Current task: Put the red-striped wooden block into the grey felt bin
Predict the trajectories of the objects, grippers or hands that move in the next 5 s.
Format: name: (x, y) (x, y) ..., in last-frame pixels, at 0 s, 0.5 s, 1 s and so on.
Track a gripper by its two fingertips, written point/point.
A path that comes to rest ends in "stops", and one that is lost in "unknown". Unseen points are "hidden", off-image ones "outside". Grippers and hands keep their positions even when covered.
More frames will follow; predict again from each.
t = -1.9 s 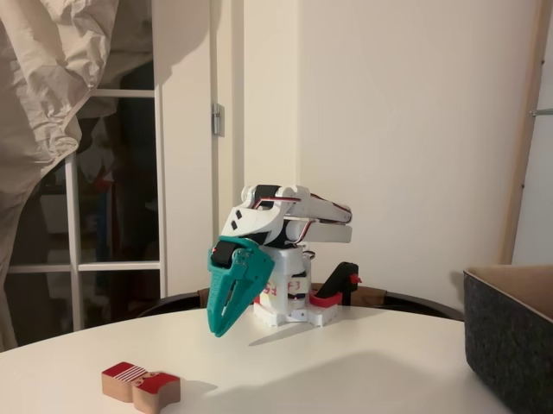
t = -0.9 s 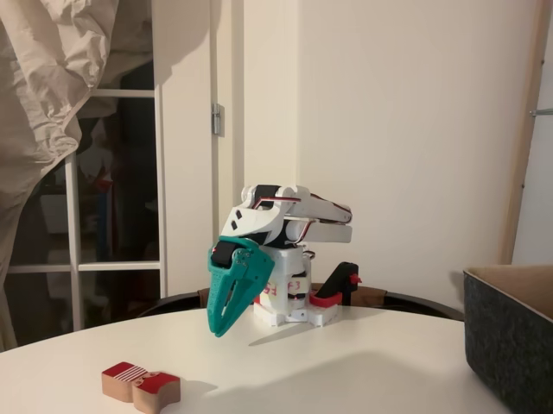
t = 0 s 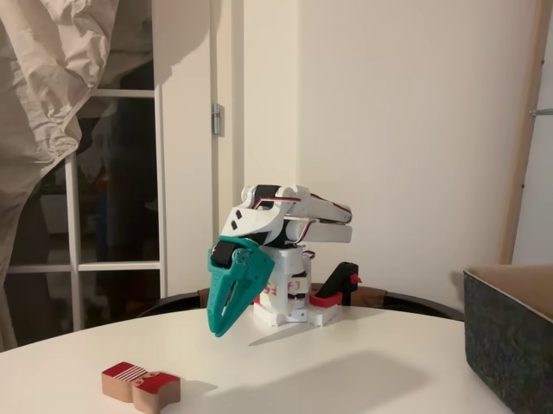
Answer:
gripper: (177, 290)/(177, 290) (177, 290)/(177, 290) (175, 285)/(175, 285) (178, 203)/(178, 203) (148, 124)/(147, 122) (95, 270)/(82, 262) (150, 343)/(111, 334) (74, 346)/(19, 327) (54, 356)/(5, 338) (67, 386)/(18, 372) (82, 404)/(29, 393)

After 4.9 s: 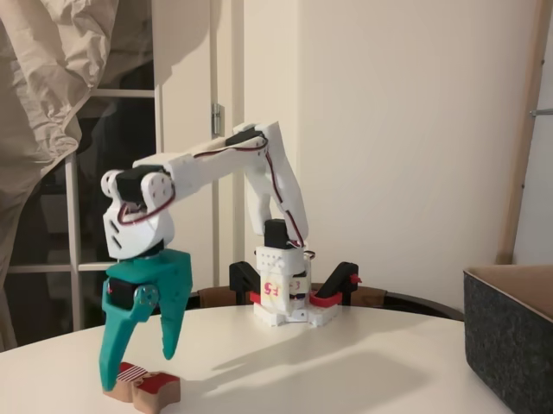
red-striped wooden block: (142, 386) (142, 386) (141, 385) (138, 382) (135, 379) (123, 365) (103, 327) (120, 278) (261, 245) (474, 240) hidden
gripper: (81, 403)/(28, 391) outside outside outside outside (28, 401)/(9, 394) outside (18, 231)/outside (222, 179)/(199, 158) outside outside

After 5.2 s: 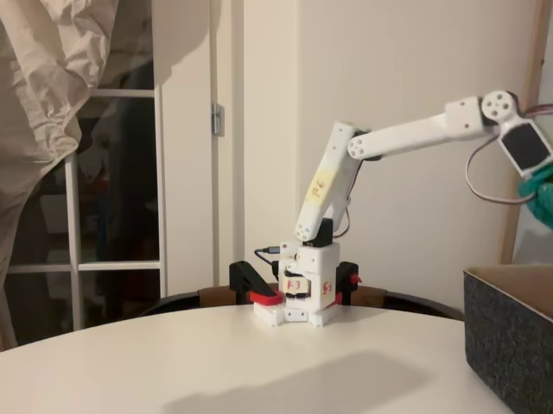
gripper: outside outside outside outside (197, 72)/(180, 57) (135, 249)/(130, 246) (130, 314)/(130, 314) (139, 282)/(139, 282) (152, 280)/(152, 280) (157, 290)/(157, 289) (157, 286)/(157, 286)

